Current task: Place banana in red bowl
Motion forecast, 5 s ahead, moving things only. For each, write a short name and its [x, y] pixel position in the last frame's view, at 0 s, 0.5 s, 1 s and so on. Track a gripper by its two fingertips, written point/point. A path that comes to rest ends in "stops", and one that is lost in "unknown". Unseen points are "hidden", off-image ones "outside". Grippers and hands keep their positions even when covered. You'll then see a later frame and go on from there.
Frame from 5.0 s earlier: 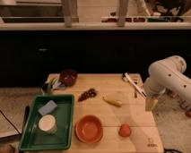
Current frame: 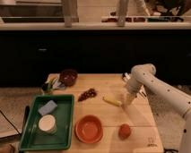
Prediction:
yellow banana: [113, 102] [113, 102] [113, 102] [113, 102] [113, 102] [113, 102] [113, 102] [113, 102] [114, 100] [115, 99] [116, 97]
robot's right gripper: [128, 105]/[125, 89] [127, 105]/[124, 89] [125, 107]/[121, 90] [121, 108]/[116, 91] [119, 110]/[114, 93] [118, 109]/[113, 96] [116, 105]/[114, 101] [115, 102]/[115, 101] [118, 98]/[117, 97] [119, 93]/[119, 92] [119, 96]/[119, 95]

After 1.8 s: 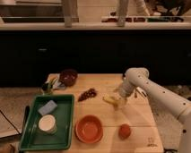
yellow banana: [113, 102] [113, 102] [113, 102] [113, 103] [114, 101] [115, 99] [116, 97] [115, 98] [112, 101] [109, 104] [106, 107]
robot's right gripper: [119, 109]/[114, 93] [118, 110]/[113, 94] [116, 107]/[114, 99] [115, 103]/[115, 102] [117, 100]/[117, 99] [119, 94]/[118, 93] [119, 96]/[119, 95] [118, 97]/[118, 96] [117, 99]/[116, 98] [115, 102]/[114, 101] [111, 105]/[110, 104]

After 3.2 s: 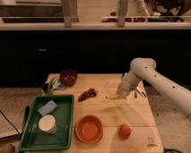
yellow banana: [116, 97] [114, 100] [111, 102] [108, 105] [105, 108] [102, 111] [100, 113] [97, 116] [94, 119] [92, 121] [92, 122]
robot's right gripper: [119, 96]/[119, 95] [118, 98]/[117, 97] [116, 100]/[115, 99] [113, 103]/[112, 102] [108, 107]/[107, 106] [103, 111]/[102, 110] [100, 114]/[99, 113] [98, 117]/[96, 116] [96, 118]/[95, 117] [95, 118]/[93, 118] [95, 119]/[94, 118]

